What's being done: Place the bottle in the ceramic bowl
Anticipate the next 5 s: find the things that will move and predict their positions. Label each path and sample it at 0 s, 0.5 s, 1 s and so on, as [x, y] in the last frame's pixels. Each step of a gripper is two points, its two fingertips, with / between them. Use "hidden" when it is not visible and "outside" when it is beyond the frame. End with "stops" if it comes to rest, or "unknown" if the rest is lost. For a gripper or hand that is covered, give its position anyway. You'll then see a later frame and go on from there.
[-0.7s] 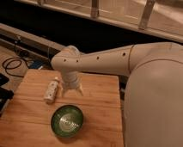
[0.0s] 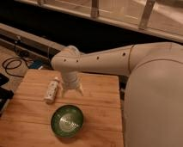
robot's right gripper: [65, 96]/[82, 94] [65, 96]/[82, 95] [65, 96]/[82, 95] [64, 95]/[82, 92] [51, 87]/[69, 82] [48, 85]/[66, 80] [45, 86]/[62, 80] [37, 85]/[53, 78] [42, 89]/[57, 83] [43, 89]/[58, 83] [45, 92]/[59, 87]

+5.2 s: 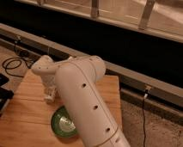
small white bottle: [52, 91] [53, 91] [53, 88] [56, 88] [62, 92] [69, 95] [70, 96] [70, 97] [63, 112] [63, 123] [65, 123]
robot's right gripper: [46, 93]/[60, 88] [51, 94]/[58, 91] [54, 92]/[55, 92] [54, 85]/[56, 84] [62, 81]/[63, 80] [67, 92]/[68, 91] [66, 96]/[67, 96] [66, 96]/[67, 96] [60, 110]/[61, 110] [61, 121]/[63, 120] [54, 122]/[69, 119]

